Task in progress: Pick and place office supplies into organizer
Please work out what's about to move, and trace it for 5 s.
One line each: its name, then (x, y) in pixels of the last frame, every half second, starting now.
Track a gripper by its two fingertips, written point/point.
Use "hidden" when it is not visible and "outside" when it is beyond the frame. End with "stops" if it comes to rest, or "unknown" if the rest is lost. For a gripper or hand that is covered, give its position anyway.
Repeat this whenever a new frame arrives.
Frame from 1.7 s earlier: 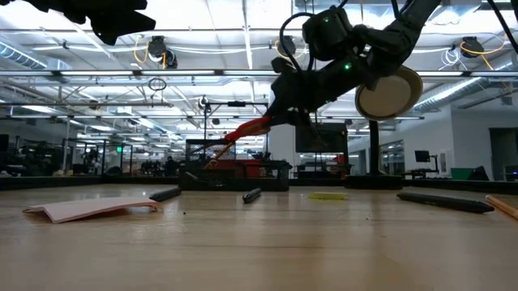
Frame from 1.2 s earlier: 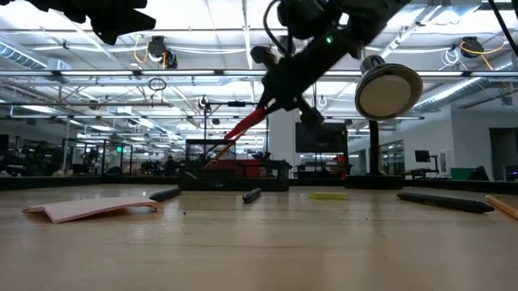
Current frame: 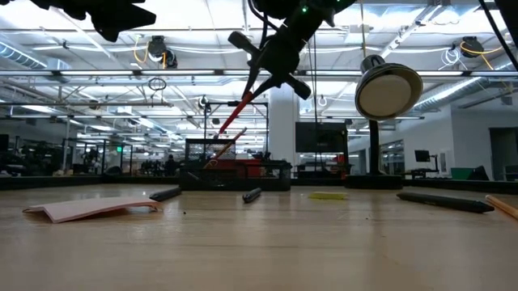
red pen: (234, 115) (231, 129) (231, 136) stops
robot's left gripper: (158, 20)/outside (158, 18)/outside (158, 17)/outside (158, 18)/outside (158, 18)/outside (164, 14)/outside (170, 37)/(164, 13) (175, 28)/(171, 5) stops
robot's right gripper: (247, 99)/(245, 98) (246, 99)/(241, 96) (241, 87)/(233, 77) (249, 68)/(247, 61) (296, 75)/(294, 76) (354, 72)/(350, 82) (349, 104)/(351, 115) (353, 98)/(349, 110) (340, 138)/(341, 139) (321, 162)/(324, 161) (317, 193)/(320, 191)

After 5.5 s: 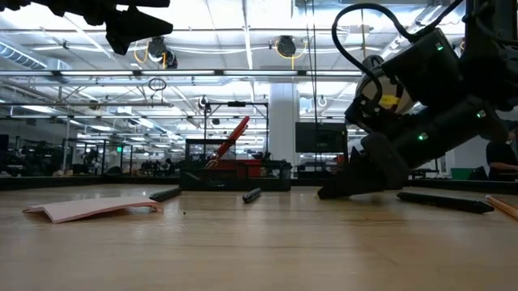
yellow sticky note pad: (331, 196) (332, 195) (331, 190) (293, 155) (256, 127) (237, 116) (214, 120) (207, 138) (210, 155) (211, 170) (212, 179)
robot's left gripper: (175, 28)/(170, 3) (175, 28)/(170, 3) (175, 28)/(170, 3) (175, 28)/(170, 4) (175, 29)/(170, 4) (176, 25)/outside outside outside outside outside (159, 25)/outside
robot's right gripper: (324, 203)/(327, 201) (326, 205)/(327, 204) (317, 191)/(317, 190) (289, 156)/(289, 156) (240, 122)/(242, 123) (222, 109)/(224, 110) (208, 118)/(210, 119) (197, 140)/(200, 140) (202, 142)/(208, 143) (199, 138)/(207, 138) (205, 75)/(210, 80)

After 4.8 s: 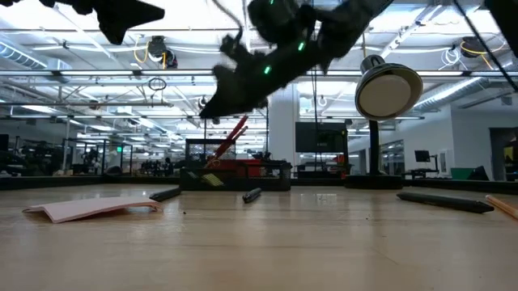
pink sticky note pad: (93, 209) (93, 209) (93, 209) (93, 209) (93, 209) (93, 209) (93, 209) (101, 209) (108, 209) (113, 209) (123, 211)
pink sticky note sheet: (93, 207) (93, 207) (93, 207) (93, 207) (93, 207) (93, 207) (93, 207) (101, 207) (108, 207) (113, 207) (123, 210)
robot's left gripper: (167, 14)/outside (150, 54)/(136, 30) (174, 90)/(161, 84) (140, 100)/(76, 48) (96, 136)/(17, 106) (106, 160)/(29, 153) (130, 167)/(58, 162) (135, 198)/(57, 210) (136, 188)/(56, 198) (145, 196)/(64, 207) (152, 212)/(82, 224)
robot's right gripper: (201, 114)/(207, 114) (263, 63)/(262, 70) (352, 77)/(344, 93) (367, 77)/(359, 94) (389, 68)/(378, 88) (387, 69)/(378, 88) (385, 80)/(378, 97) (394, 74)/(386, 93) (392, 75)/(384, 93) (390, 81)/(383, 99) (389, 83)/(383, 100)

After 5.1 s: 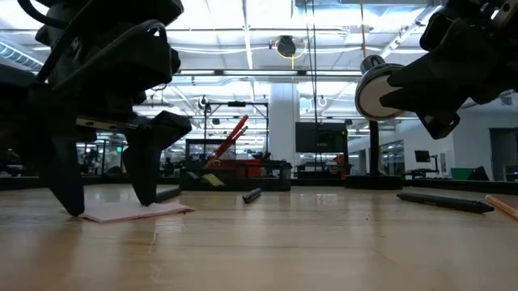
pink sticky note pad: (125, 211) (117, 209) (117, 209) (117, 209) (117, 209) (137, 202) (152, 194) (177, 187) (201, 167) (224, 144) (247, 144)
pink sticky note sheet: (125, 210) (117, 207) (117, 207) (117, 207) (117, 208) (136, 200) (150, 192) (175, 185) (194, 159) (209, 129) (219, 111)
robot's left gripper: (148, 216)/(84, 226) (135, 194)/(81, 193) (167, 158)/(85, 158) (172, 170)/(87, 171) (166, 205)/(84, 220) (169, 226)/(99, 242) (179, 211)/(139, 219) (205, 196)/(177, 204) (225, 161)/(204, 163) (237, 120)/(226, 120) (236, 121)/(228, 123)
robot's right gripper: (388, 84)/(381, 100) (390, 84)/(383, 100) (390, 83)/(383, 100) (390, 87)/(384, 103) (386, 104)/(381, 119) (387, 87)/(380, 104) (387, 87)/(380, 104) (389, 76)/(380, 94) (383, 58)/(377, 82) outside/(338, 16) (299, 58)/(305, 86)

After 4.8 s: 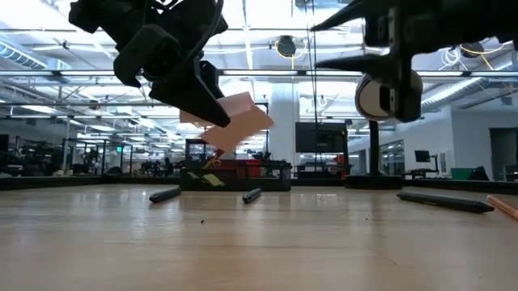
pink sticky note pad: (238, 130) (250, 151) (249, 152) (249, 154) (239, 169) (220, 192) (206, 211) stops
pink sticky note sheet: (219, 111) (219, 111) (219, 111) (216, 109) (214, 109) (213, 109) (209, 110) (196, 113) (194, 110) (201, 105) (202, 104)
robot's left gripper: (236, 121)/(228, 123) (236, 121)/(227, 124) (236, 122)/(226, 123) (235, 123)/(225, 121) (235, 123)/(225, 121) (234, 123)/(226, 121) (228, 128)/(216, 123) (217, 134)/(204, 121) (215, 134)/(202, 117) (223, 126)/(211, 106) (223, 126)/(212, 106)
robot's right gripper: (310, 34)/(315, 64) (289, 72)/(296, 100) (309, 61)/(303, 82) (278, 83)/(271, 74) (267, 119)/(258, 96) (303, 162)/(286, 139) (314, 176)/(289, 150) (295, 232)/(268, 186) (317, 244)/(287, 203) (354, 274)/(314, 230) (345, 278)/(306, 234)

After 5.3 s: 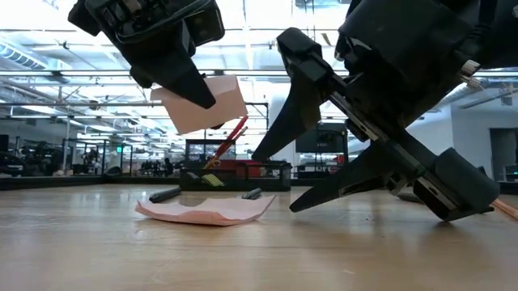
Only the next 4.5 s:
pink sticky note pad: (206, 211) (206, 211) (197, 210) (193, 210) stops
pink sticky note sheet: (202, 104) (197, 95) (188, 107) (182, 116) (180, 123) (188, 138) (190, 150) (206, 208) (210, 209) (210, 209)
robot's left gripper: (222, 126)/(213, 105) (219, 119)/(207, 92) (218, 119)/(206, 90) (196, 150)/(187, 143) (214, 117)/(193, 90) (210, 183)/(190, 175) (213, 175)/(186, 163) (226, 160)/(182, 129) (218, 164)/(166, 148) (207, 92)/(176, 80)
robot's right gripper: (340, 277)/(301, 235) (323, 267)/(294, 235) (307, 256)/(284, 227) (291, 191)/(281, 175) (301, 184)/(293, 181) (279, 96)/(271, 117) (274, 10)/(266, 46) (278, 22)/(269, 56) (311, 78)/(300, 108) (319, 64)/(320, 105)

